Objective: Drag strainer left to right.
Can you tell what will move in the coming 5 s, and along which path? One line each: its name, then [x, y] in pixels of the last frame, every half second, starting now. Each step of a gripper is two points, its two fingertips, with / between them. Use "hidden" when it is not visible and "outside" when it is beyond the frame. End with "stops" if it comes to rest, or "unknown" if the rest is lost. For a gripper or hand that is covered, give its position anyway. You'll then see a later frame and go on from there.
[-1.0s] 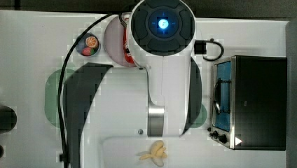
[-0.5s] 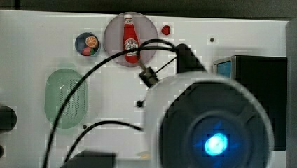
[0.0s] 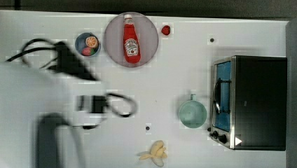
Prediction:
green oval strainer: [66, 98] [66, 98] [66, 98] [68, 97] [69, 96] [73, 97] [81, 96] [100, 96] [124, 97] [140, 98] [146, 98]
gripper: [95, 110]/[72, 82] [40, 121]/[28, 94] [48, 122]/[43, 99] [67, 114]/[66, 95] [83, 105]/[85, 87] [83, 105]/[84, 87] [94, 108]/[95, 89] [115, 106]/[116, 87] [138, 107]/[138, 89] [153, 108]/[153, 90] [163, 107]/[160, 89]

